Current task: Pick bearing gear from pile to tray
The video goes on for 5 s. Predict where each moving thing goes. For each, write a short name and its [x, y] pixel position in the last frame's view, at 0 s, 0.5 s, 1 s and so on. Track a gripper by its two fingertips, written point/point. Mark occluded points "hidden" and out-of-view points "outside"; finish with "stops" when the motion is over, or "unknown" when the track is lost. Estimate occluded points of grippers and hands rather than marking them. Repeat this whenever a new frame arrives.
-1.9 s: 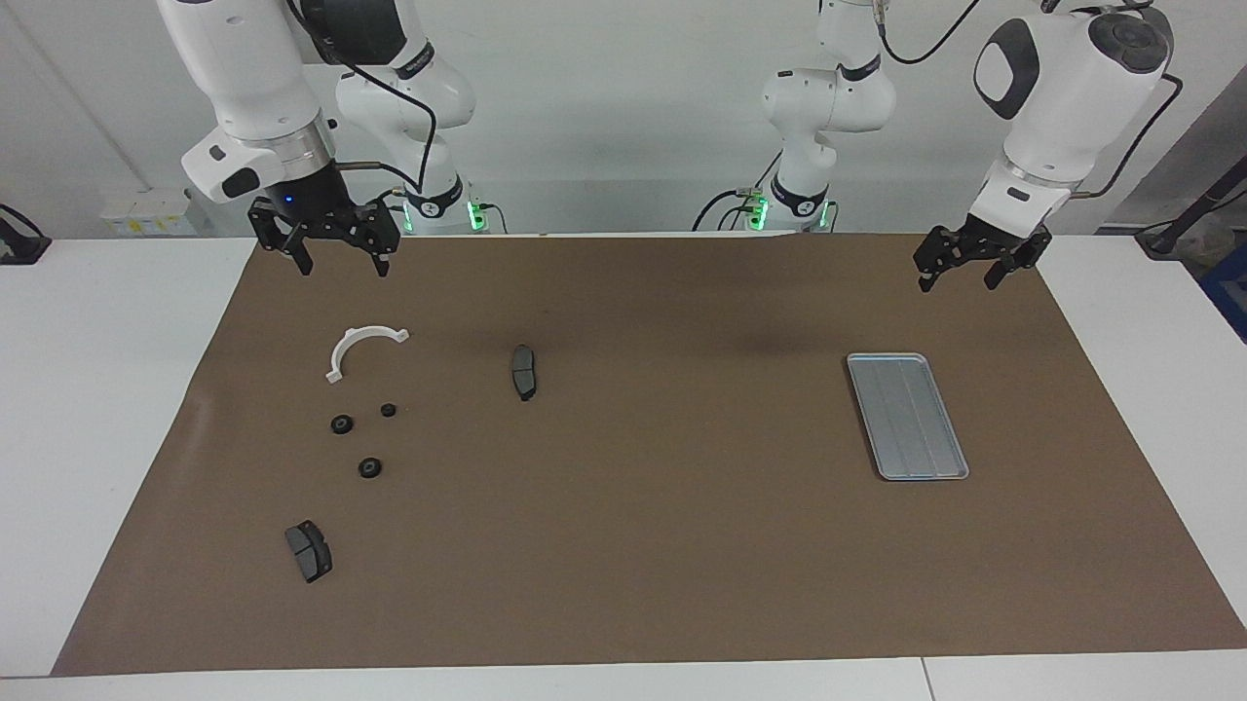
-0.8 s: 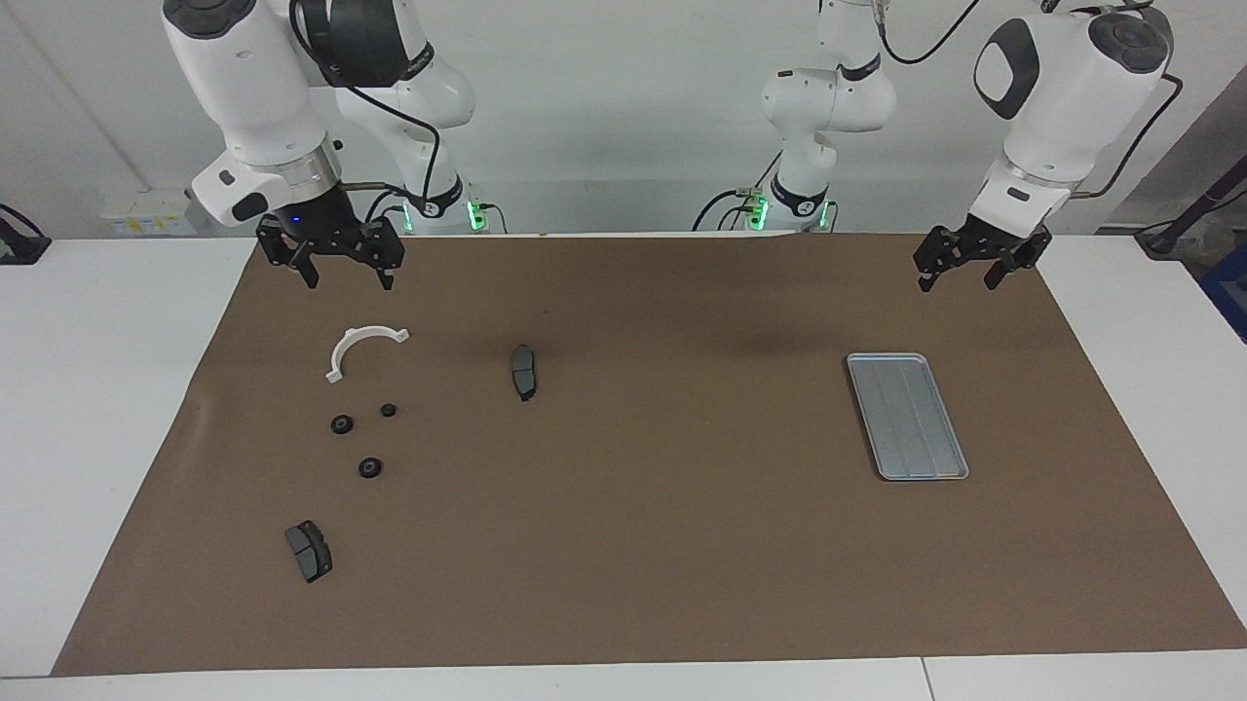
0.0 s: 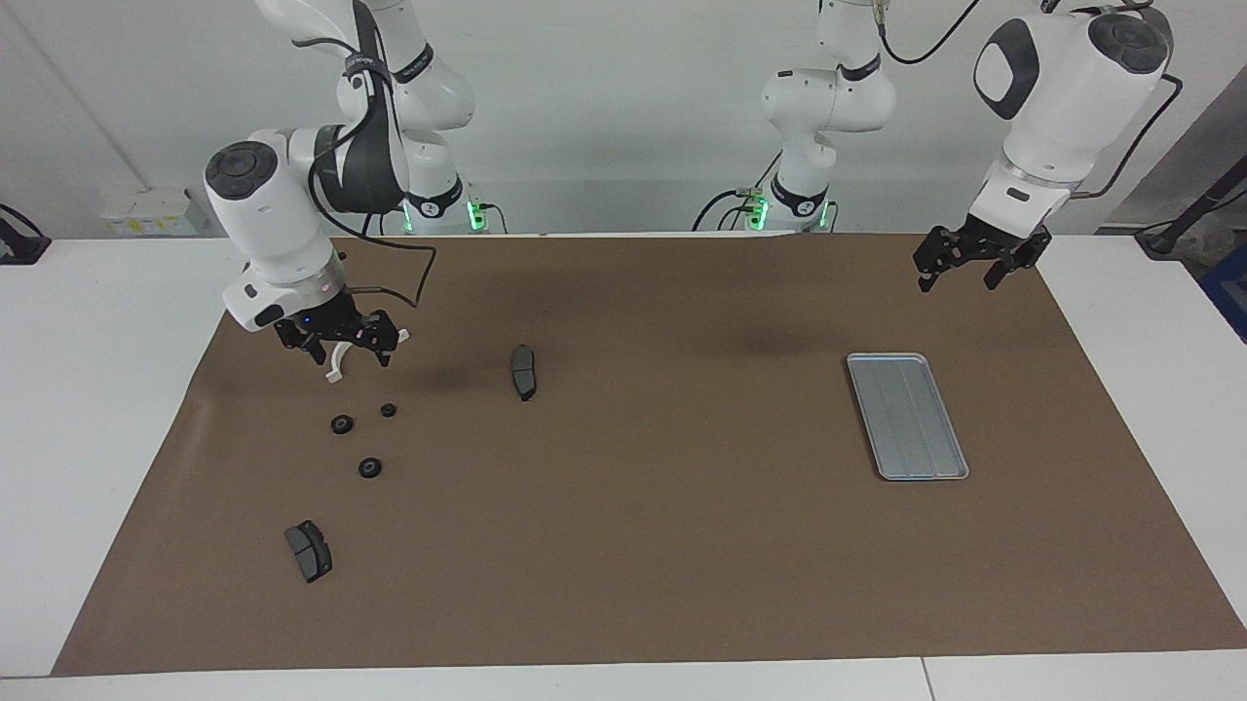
small black bearing gear: [388, 411] [388, 411] [388, 411] [388, 411] [403, 410] [463, 407] [542, 409] [626, 410] [653, 415] stops
robot's left gripper: [931, 285]/[992, 282] [931, 285]/[992, 282] [931, 285]/[992, 282] [931, 285]/[992, 282] [931, 285]/[992, 282] [931, 285]/[992, 282] [931, 285]/[992, 282] [931, 285]/[992, 282] [931, 285]/[992, 282] [930, 285]/[991, 282] [890, 296]/[952, 291]
robot's right gripper: [324, 365]/[382, 366] [338, 404]/[393, 405] [351, 417]/[404, 417] [366, 418]/[402, 418] [385, 419]/[397, 419] [444, 413]/[457, 414] [529, 406]/[542, 408] [627, 409]/[639, 411] [649, 417]/[661, 419] [629, 415]/[669, 425] [543, 432]/[597, 443]

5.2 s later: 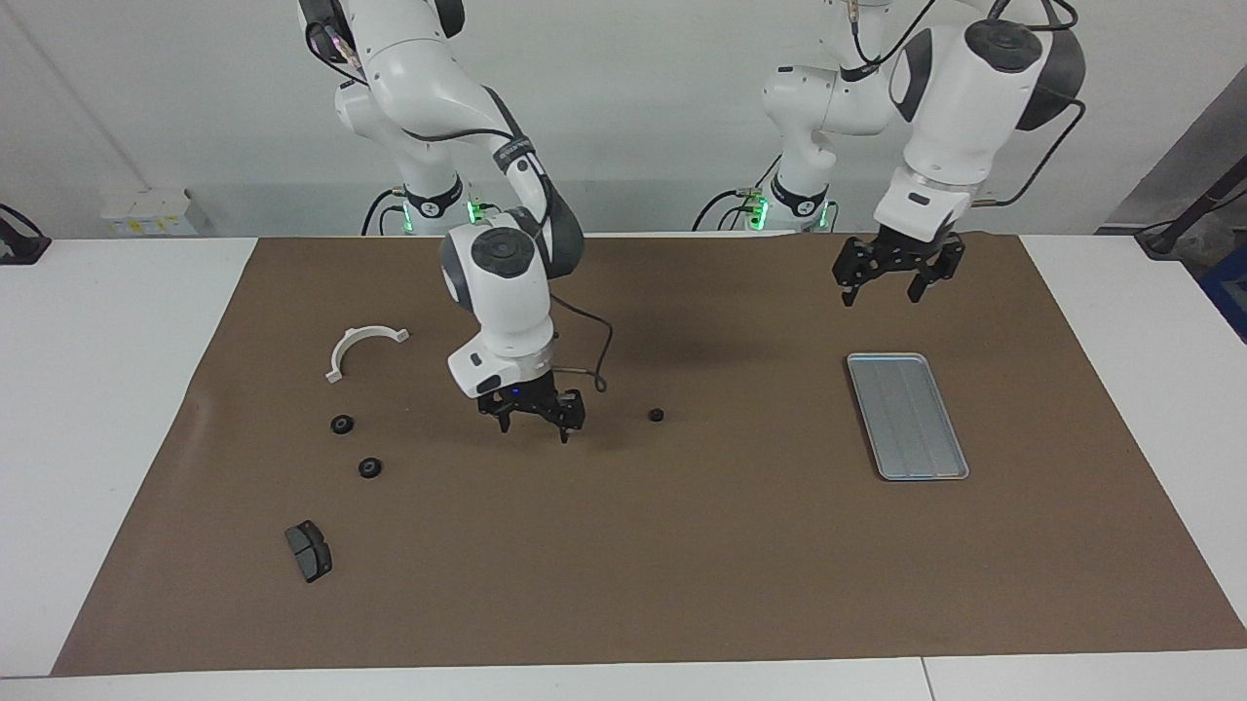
small black bearing gear: [657, 415] [657, 415] [657, 415] [657, 415] [657, 415] [657, 415] [659, 415] [686, 424] [747, 444] [850, 430] [920, 411]
black bearing gear: [341, 425] [341, 425] [341, 425] [341, 425] [341, 425] [352, 425] [407, 424] [490, 422] [537, 426] [607, 418] [659, 412]
robot's left gripper: [840, 303]/[901, 298] [706, 333]/[765, 331] [644, 395]/[697, 392] [634, 420]/[686, 417] [634, 418]/[672, 416] [641, 417]/[666, 416] [648, 418]/[662, 417] [673, 424]/[687, 422] [791, 450]/[804, 447] [929, 412]/[944, 412] [916, 406]/[930, 407]
robot's right gripper: [499, 429]/[554, 438] [413, 425]/[470, 428] [333, 430]/[390, 425] [306, 431]/[360, 426] [322, 433]/[356, 430] [344, 432]/[365, 430] [398, 430]/[419, 431] [476, 426]/[496, 428] [559, 430]/[579, 434] [627, 418]/[647, 422] [651, 414]/[670, 417]

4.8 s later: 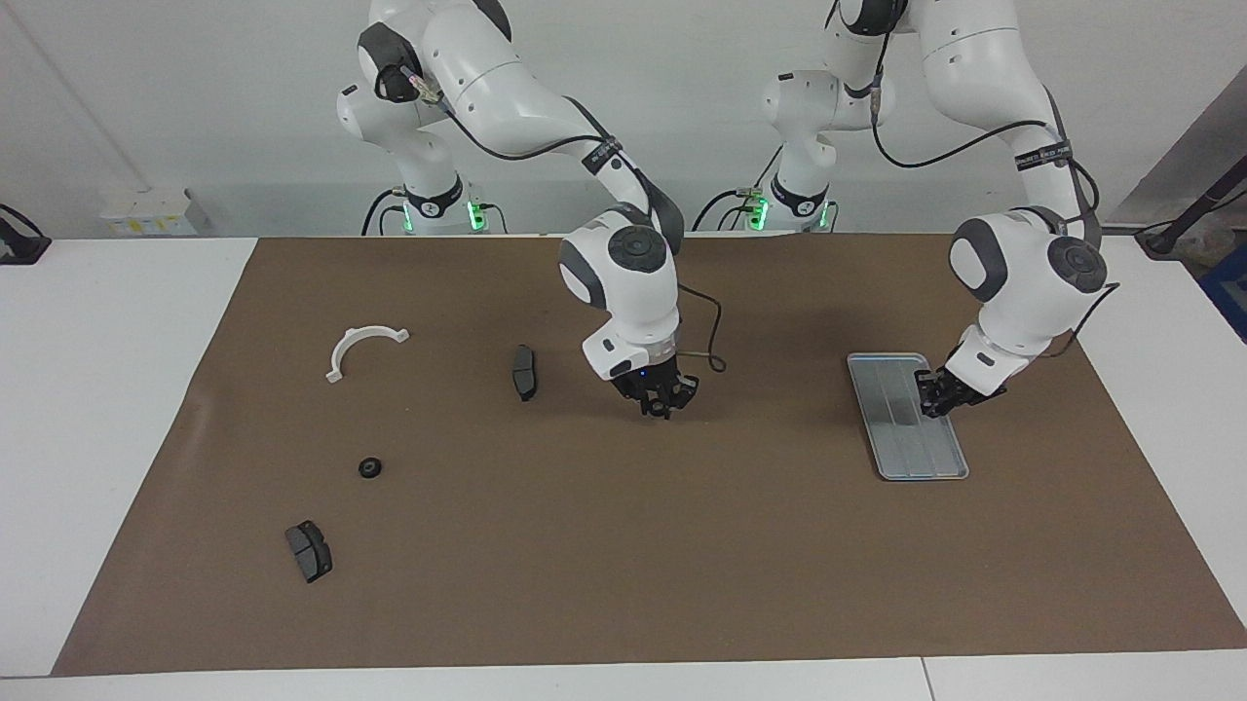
black bearing gear: [659, 409] [659, 415] [659, 415] [659, 415] [659, 415] [656, 415] [654, 415] [653, 415] [818, 448] [904, 410] [896, 399]
black bearing gear: [370, 467] [370, 467] [370, 467] [370, 467] [370, 467] [370, 467] [370, 467] [370, 467] [383, 466] [512, 447] [596, 425]
robot's left gripper: [930, 410]/[944, 410] [910, 404]/[940, 405] [858, 417]/[900, 414] [688, 410]/[731, 410] [641, 412]/[678, 415] [638, 410]/[670, 413] [644, 411]/[661, 412] [676, 424]/[694, 424] [835, 441]/[853, 439] [907, 400]/[925, 402] [887, 391]/[907, 393]
robot's right gripper: [647, 413]/[666, 417] [642, 414]/[672, 420] [593, 429]/[646, 438] [476, 450]/[534, 451] [380, 471]/[439, 467] [356, 480]/[412, 477] [348, 475]/[403, 473] [362, 473]/[385, 472] [379, 470]/[400, 470] [502, 450]/[522, 453] [616, 424]/[635, 428]

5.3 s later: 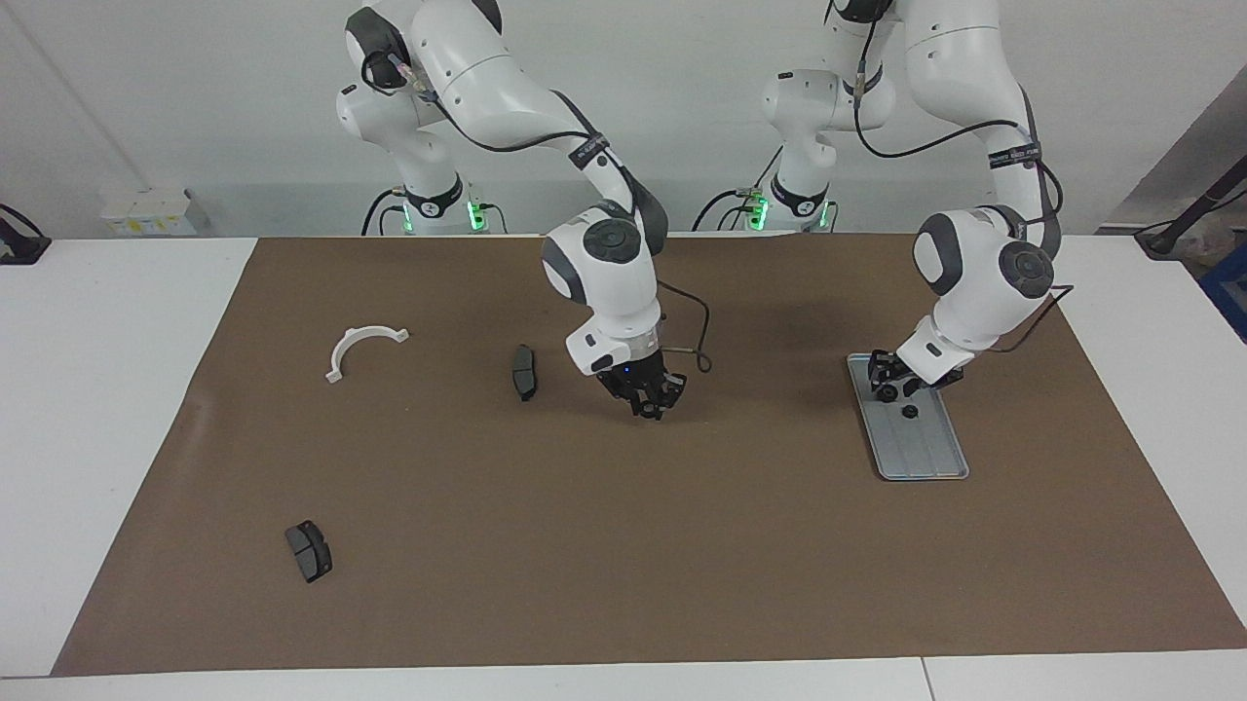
black bearing gear: [649, 411] [655, 415] [655, 415] [655, 415] [655, 415] [657, 416] [664, 419] [800, 448] [849, 450] [890, 434] [890, 434]
robot's left gripper: [875, 389]/[914, 393] [812, 424]/[865, 420] [678, 428]/[731, 427] [628, 414]/[678, 418] [629, 412]/[662, 415] [638, 414]/[657, 415] [646, 415]/[665, 416] [807, 450]/[827, 446] [894, 434]/[913, 432] [876, 427]/[918, 425] [882, 378]/[938, 378]
robot's right gripper: [647, 410]/[666, 414] [620, 416]/[665, 426] [526, 420]/[582, 429] [427, 408]/[488, 413] [362, 370]/[429, 374] [347, 315]/[417, 321] [356, 295]/[423, 300] stops

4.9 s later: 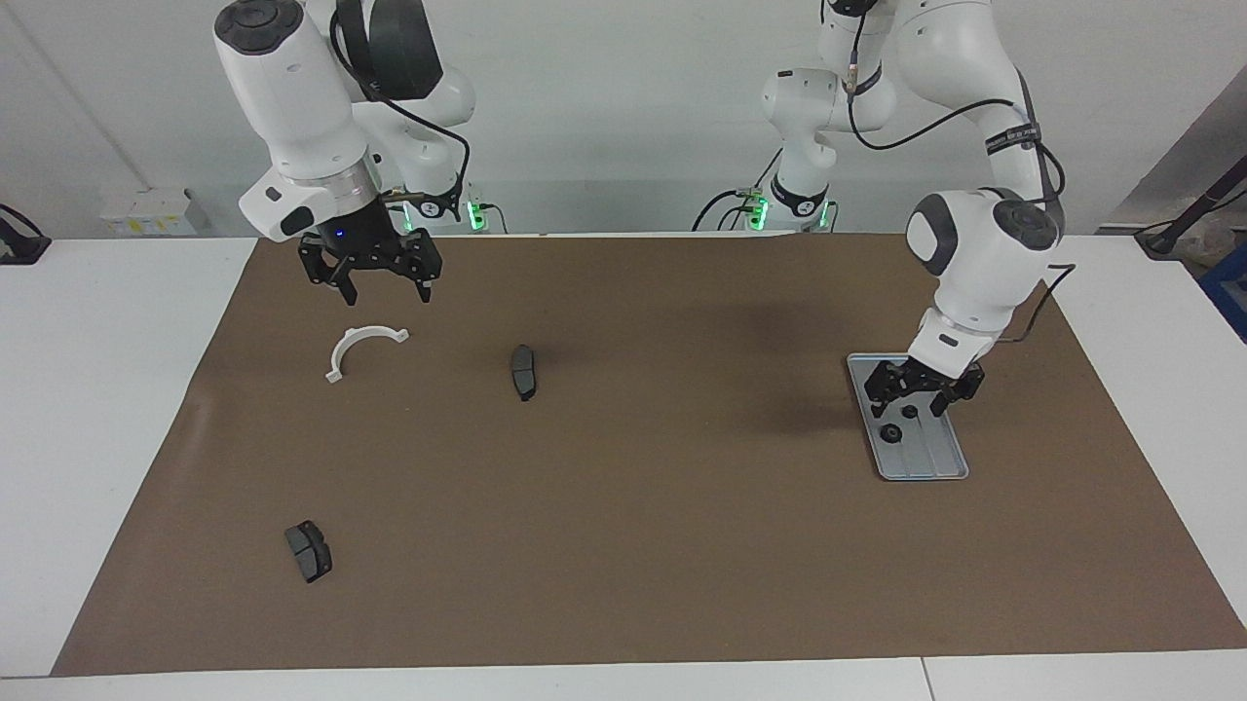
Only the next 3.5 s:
robot's left gripper: [883, 400]/[938, 398] [896, 299]/[957, 300] [924, 251]/[988, 249] [965, 248]/[1027, 243] [988, 244]/[1051, 241] [932, 254]/[997, 251] [911, 261]/[977, 259] [899, 270]/[963, 268]

